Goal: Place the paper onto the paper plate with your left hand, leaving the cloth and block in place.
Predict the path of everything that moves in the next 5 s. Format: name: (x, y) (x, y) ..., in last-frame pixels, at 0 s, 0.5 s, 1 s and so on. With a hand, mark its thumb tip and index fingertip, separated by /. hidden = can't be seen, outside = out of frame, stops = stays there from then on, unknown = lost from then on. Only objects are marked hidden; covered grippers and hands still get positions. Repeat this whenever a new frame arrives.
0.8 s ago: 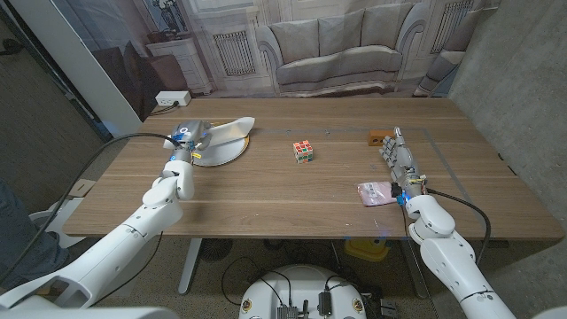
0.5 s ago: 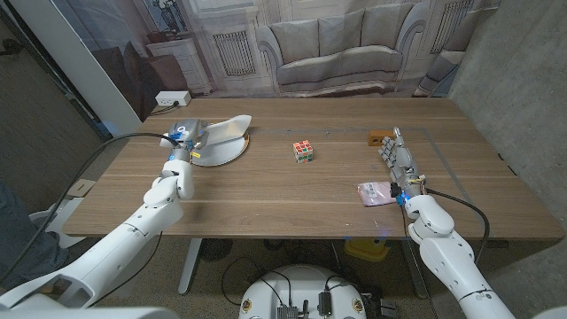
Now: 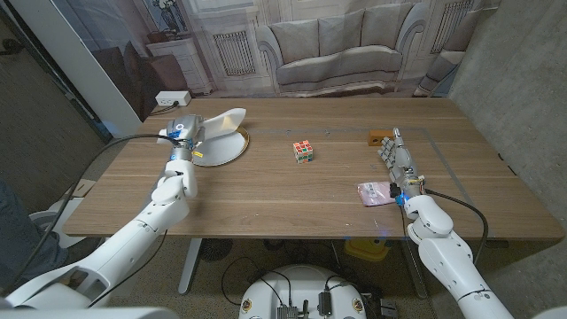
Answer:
white paper sheet: (206, 128) (210, 128) (212, 128) (213, 126) (212, 125) (211, 125) (213, 126) (214, 128) (213, 128) (206, 131) (206, 142)
left robot hand: (204, 128)/(204, 120) (208, 128)/(208, 120) (212, 130)/(210, 121) (215, 133)/(211, 122) (217, 135)/(211, 121) (221, 134)/(210, 118) (226, 129)/(211, 115) (229, 128)/(213, 113) (227, 126)/(210, 112) (224, 121)/(205, 105) (226, 114)/(207, 97)

